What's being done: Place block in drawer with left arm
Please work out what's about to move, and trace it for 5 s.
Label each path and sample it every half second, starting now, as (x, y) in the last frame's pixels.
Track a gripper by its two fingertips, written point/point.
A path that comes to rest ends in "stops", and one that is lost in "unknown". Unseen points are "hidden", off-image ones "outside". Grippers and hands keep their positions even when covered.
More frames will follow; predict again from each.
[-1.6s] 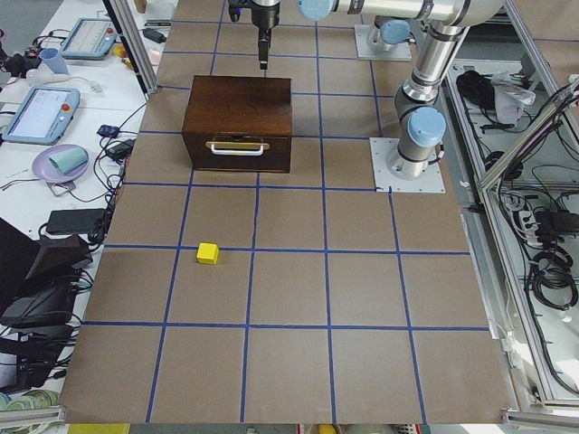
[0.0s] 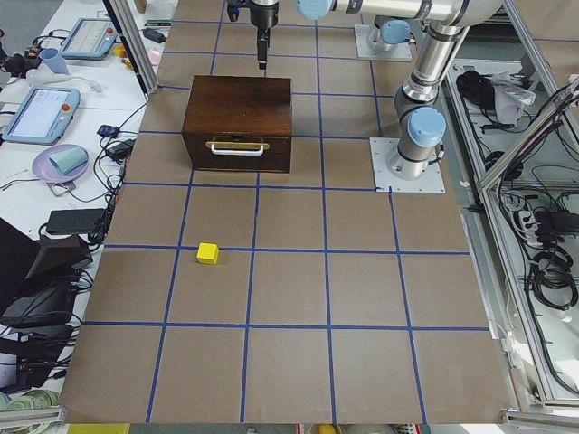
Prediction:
robot's left gripper: (263, 69)/(264, 51) (262, 70)/(263, 52) (255, 75)/(256, 57) (238, 99)/(240, 79) (228, 131)/(231, 109) (225, 158)/(229, 133) (228, 169)/(231, 144) (234, 172)/(236, 146) (236, 174)/(237, 149) (235, 174)/(236, 153) (234, 177)/(235, 156)

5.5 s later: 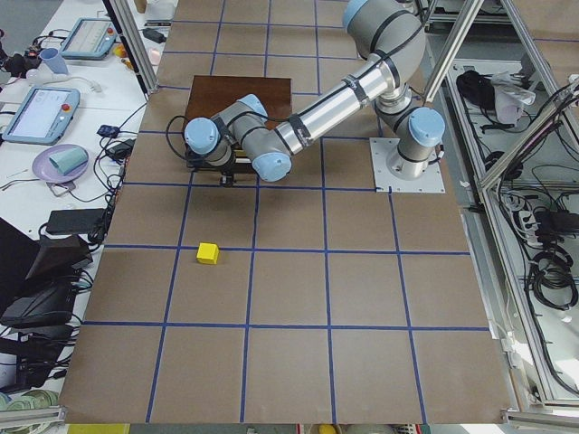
wooden drawer with white handle: (237, 143) (237, 145) (237, 147) (237, 149) (236, 151) (236, 153) (236, 154) (236, 156) stops
robot's left gripper: (234, 181)/(235, 160) (233, 185)/(235, 164) (233, 188)/(234, 167) (234, 192)/(234, 171) (233, 194)/(234, 173) (232, 196)/(233, 175) (233, 198)/(233, 176) (232, 201)/(232, 179) (230, 202)/(231, 181) (229, 206)/(231, 184) (229, 208)/(231, 187)

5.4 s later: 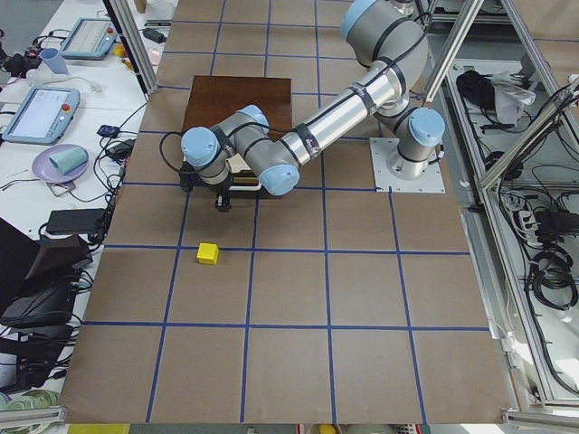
yellow block: (208, 253) (208, 253) (208, 253) (208, 253) (208, 253) (208, 253) (207, 253) (206, 252) (211, 237) (221, 215) (228, 193)
robot's left gripper: (229, 207)/(230, 186) (218, 214)/(221, 193) (195, 235)/(201, 214) (189, 250)/(195, 229) (194, 259)/(202, 238) (201, 263)/(209, 243) (202, 264)/(210, 244) (203, 261)/(208, 247) (201, 250)/(207, 236) (215, 224)/(219, 209) (230, 195)/(232, 180)

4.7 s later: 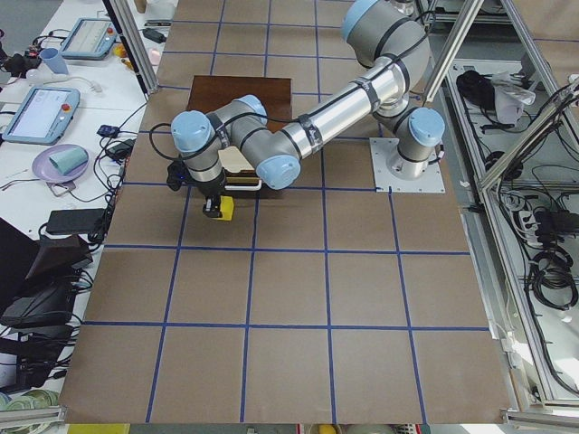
yellow block: (223, 208) (230, 186) (237, 164) (243, 147) (244, 152) (245, 157) stops
robot's left gripper: (220, 216)/(223, 200) (233, 185)/(234, 170) (239, 156)/(239, 142) (241, 155)/(241, 142) (243, 162)/(243, 148) (242, 164)/(243, 150) (240, 164)/(241, 141) (244, 145)/(245, 121) (257, 117)/(258, 94) (275, 104)/(276, 82) (277, 90)/(277, 70)

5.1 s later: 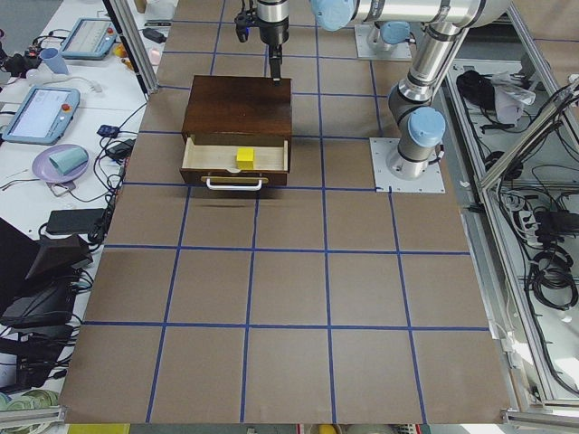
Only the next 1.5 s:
robot's left gripper: (277, 86)/(277, 67) (276, 71)/(275, 53) stops

